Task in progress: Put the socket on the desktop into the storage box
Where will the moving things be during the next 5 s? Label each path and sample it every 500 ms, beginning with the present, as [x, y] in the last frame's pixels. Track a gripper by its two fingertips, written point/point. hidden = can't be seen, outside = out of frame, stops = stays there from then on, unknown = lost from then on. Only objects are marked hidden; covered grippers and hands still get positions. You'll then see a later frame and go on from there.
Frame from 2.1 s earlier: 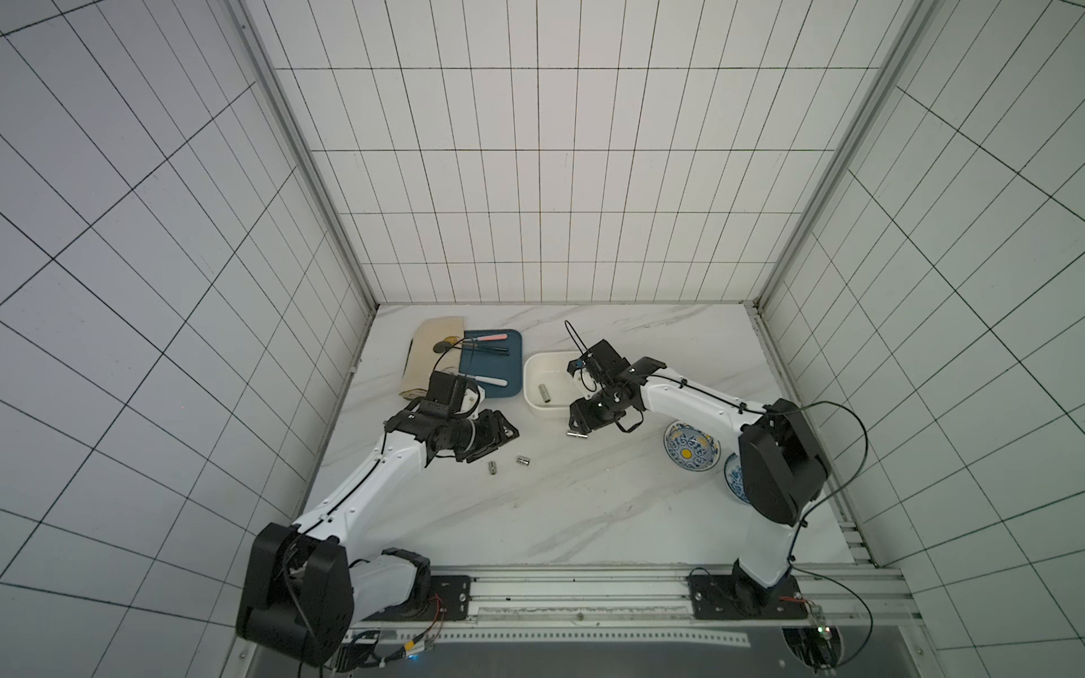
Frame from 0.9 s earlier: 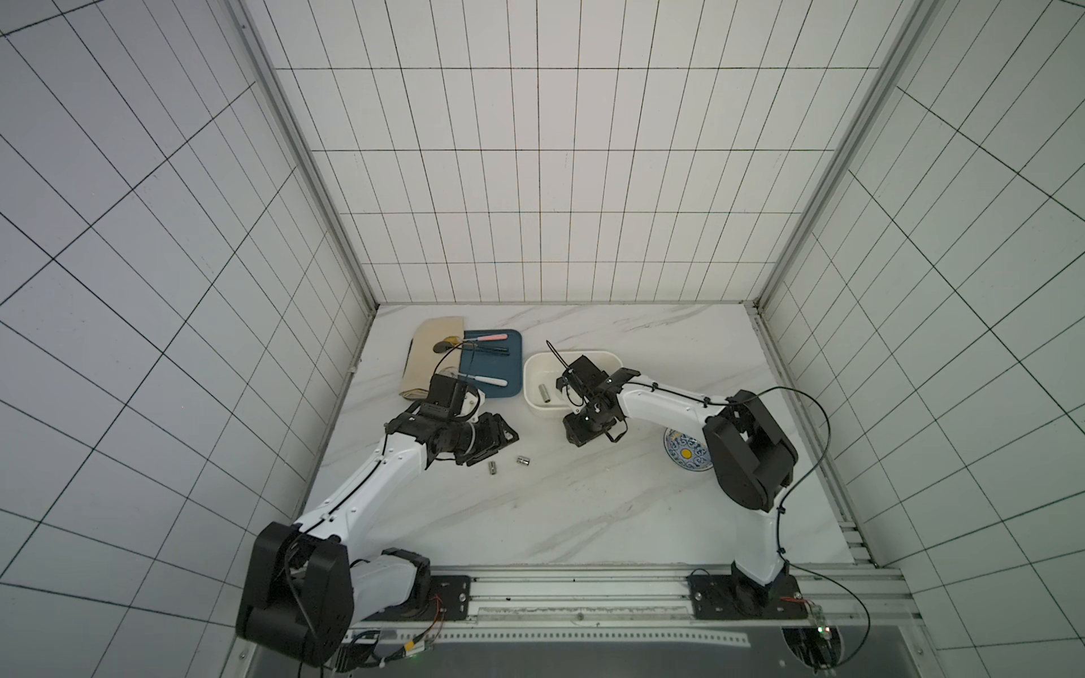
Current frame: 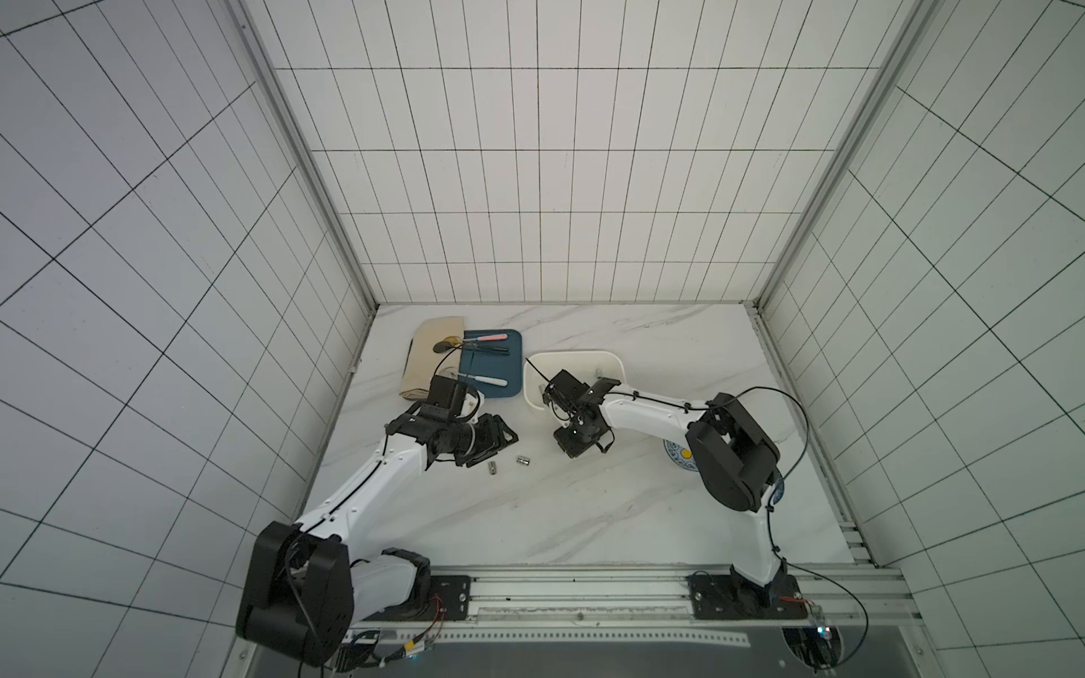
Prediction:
robot's right gripper: [568, 449]/[576, 444] [569, 447]/[574, 443] [568, 435]/[574, 431] [569, 402]/[575, 399] [579, 381]/[585, 379] [581, 379]/[587, 378] [584, 382]/[590, 381] [580, 382]/[593, 379] [586, 377]/[600, 373] [595, 394]/[610, 390] [607, 417]/[622, 413]

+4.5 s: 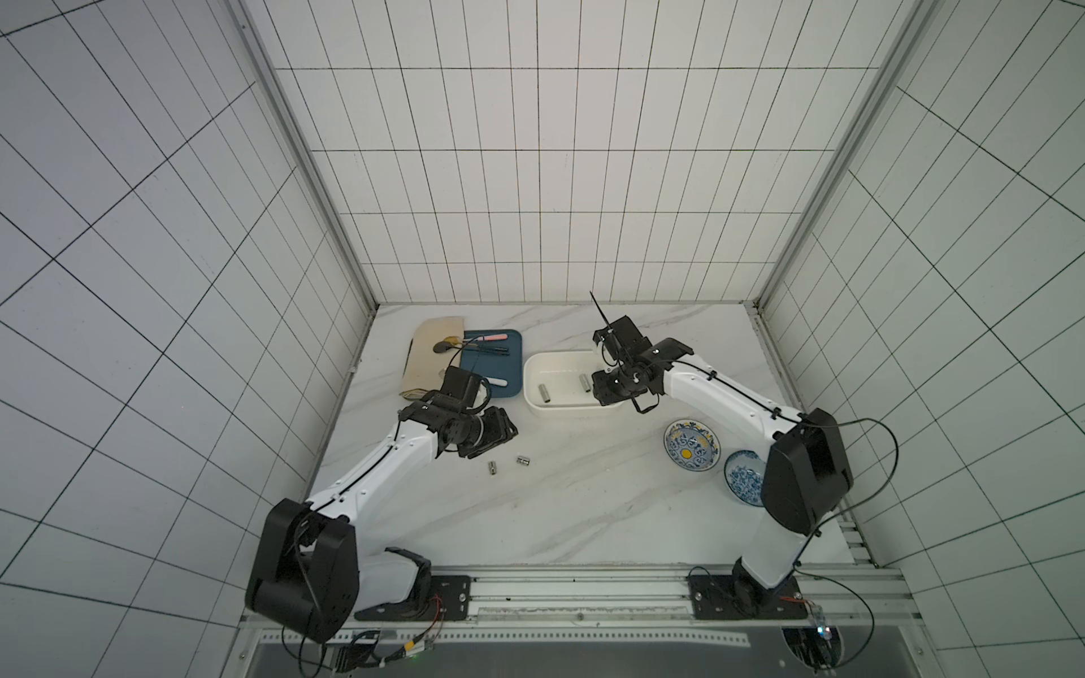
robot's left gripper: [495, 442]/[516, 432] [503, 452]/[525, 444] [508, 461]/[530, 453] [512, 461]/[532, 450] [518, 465]/[535, 454] [520, 465]/[534, 456] [521, 462]/[528, 457] [522, 460]/[527, 456] [528, 427]/[534, 424] [535, 395]/[540, 391] [545, 381]/[550, 378]
robot's right gripper: [595, 394]/[610, 390] [607, 417]/[622, 413] [621, 429]/[636, 426] [625, 433]/[640, 429] [627, 434]/[642, 431] [627, 434]/[643, 431] [627, 433]/[642, 431] [626, 433]/[642, 430] [621, 433]/[636, 430] [605, 419]/[620, 415] [599, 408]/[614, 405]

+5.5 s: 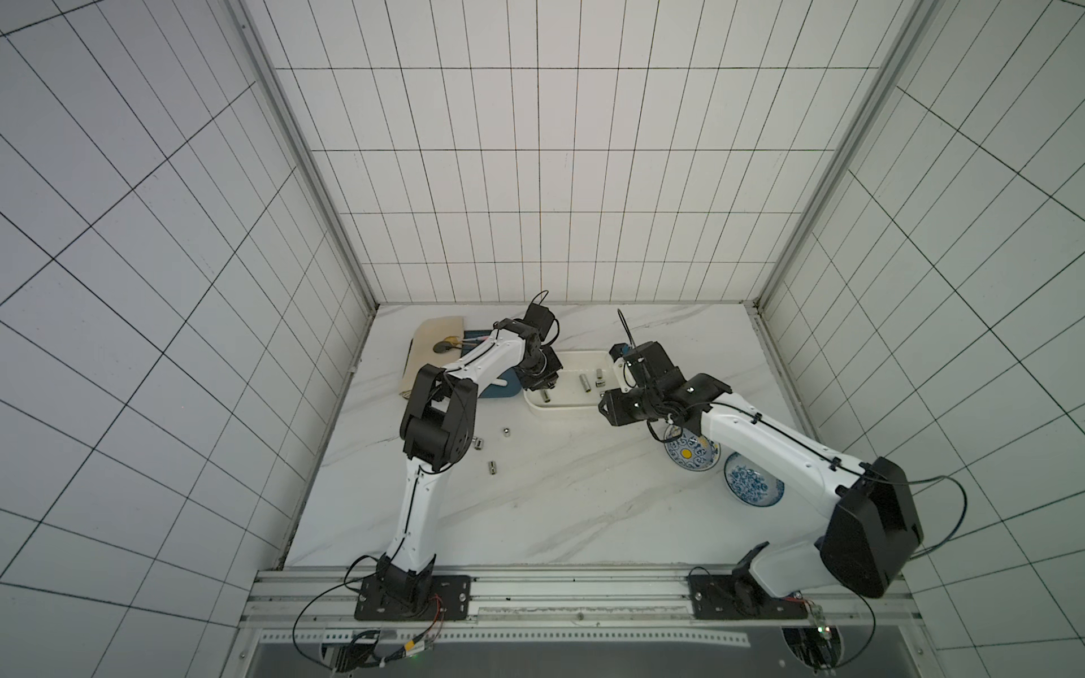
robot's left gripper: [550, 385]/[555, 382] [550, 390]/[557, 386] [548, 387]/[564, 379] [541, 375]/[561, 366] [518, 393]/[539, 384] [494, 411]/[515, 401] [485, 424]/[507, 414] [486, 426]/[507, 416] [488, 433]/[507, 424] [497, 428]/[513, 422] [500, 431]/[513, 426]
robot's right gripper: [599, 409]/[614, 405] [599, 408]/[613, 405] [598, 407]/[613, 404] [598, 406]/[615, 403] [592, 412]/[609, 407] [581, 425]/[597, 420] [568, 440]/[584, 432] stops

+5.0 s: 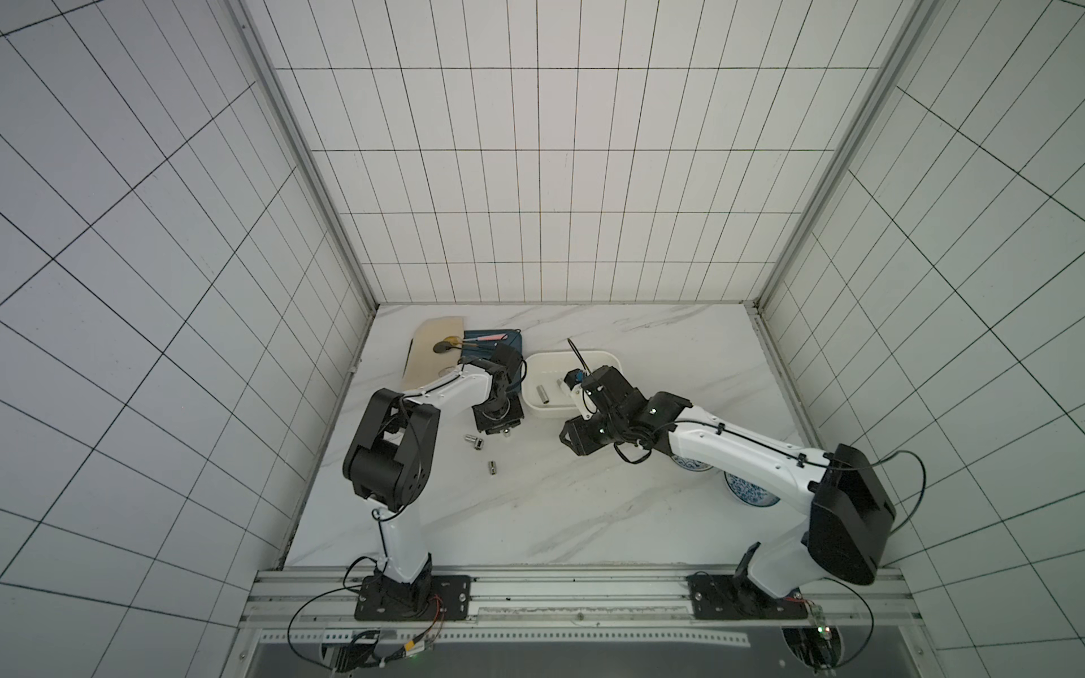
tiny silver socket: [505, 431] [505, 431] [505, 431] hidden hidden hidden hidden hidden hidden [545, 380] [541, 378]
robot's left gripper: [500, 431]/[513, 426] [501, 433]/[510, 430] [502, 432]/[508, 431] [504, 417]/[510, 415] [520, 388]/[526, 385] [543, 374]/[548, 372] [553, 367]/[559, 366] [551, 373]/[557, 372] stops
robot's right gripper: [560, 439]/[576, 432] [561, 438]/[577, 431] [562, 437]/[577, 430] [565, 432]/[581, 425] [580, 419]/[597, 412] [592, 420]/[609, 414] stops

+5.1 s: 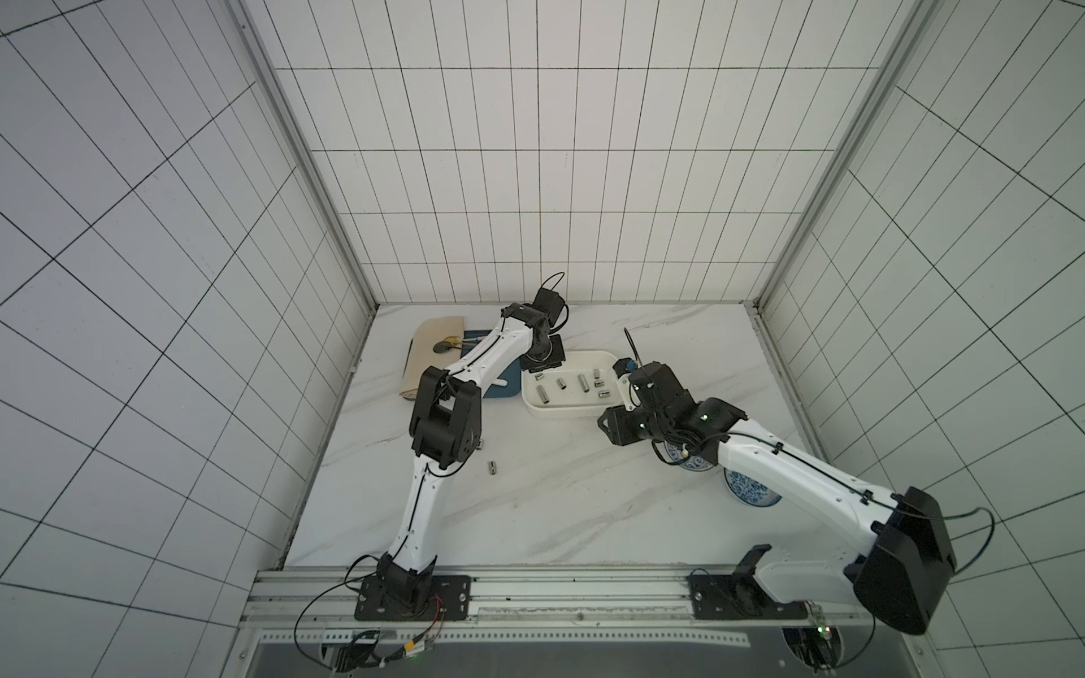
slim silver socket: [492, 468] [492, 468] [492, 468] [492, 468] [492, 468] [492, 468] [492, 468] [492, 468] [492, 468] [498, 442] [519, 413]
robot's left gripper: [544, 368]/[556, 365] [537, 374]/[551, 370] [510, 391]/[527, 387] [479, 419]/[496, 413] [475, 452]/[493, 444] [478, 464]/[494, 457] [482, 469]/[495, 464] [486, 470]/[496, 466] [489, 469]/[495, 466] [497, 441]/[502, 438] [515, 408]/[521, 406]
robot's right gripper: [599, 423]/[617, 418] [601, 423]/[618, 418] [593, 425]/[610, 420] [560, 429]/[576, 421] [540, 454]/[554, 442] [538, 454]/[552, 442] [537, 453]/[551, 441] [538, 451]/[552, 440] [540, 452]/[555, 441] [546, 447]/[561, 435] [568, 427]/[584, 418]

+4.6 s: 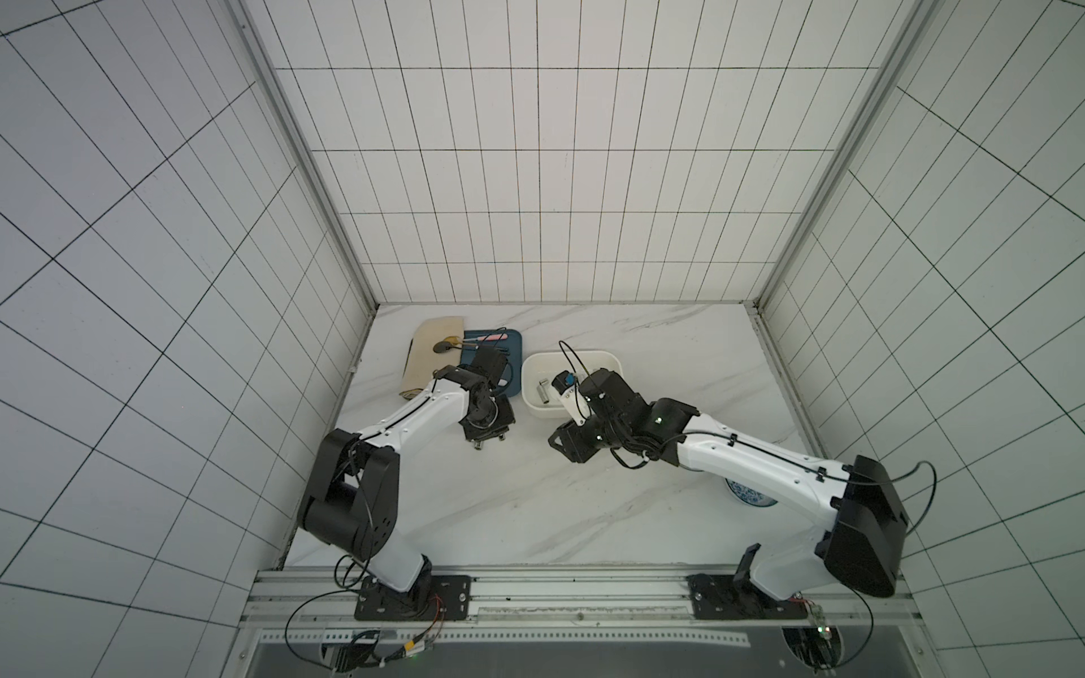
slim silver socket: [500, 436] [524, 407] [546, 385] [565, 376] [571, 376] [573, 376] [573, 378] [576, 380] [576, 380] hidden hidden
robot's left gripper: [498, 433]/[504, 431] [521, 405]/[526, 402] [544, 383]/[549, 381] [563, 374]/[568, 373] [570, 373]/[576, 371] [572, 374]/[577, 372] [570, 375]/[580, 373] [566, 375]/[579, 372] [542, 379]/[559, 375] [503, 397]/[522, 391] [471, 419]/[490, 410]
robot's right gripper: [550, 442]/[565, 431] [572, 425]/[588, 417] [594, 421]/[611, 415] [603, 420]/[621, 415] [607, 422]/[625, 417] [611, 424]/[629, 420] [613, 424]/[630, 420] [612, 425]/[629, 421] [596, 431]/[612, 426] [567, 438]/[583, 429] [549, 439]/[564, 430]

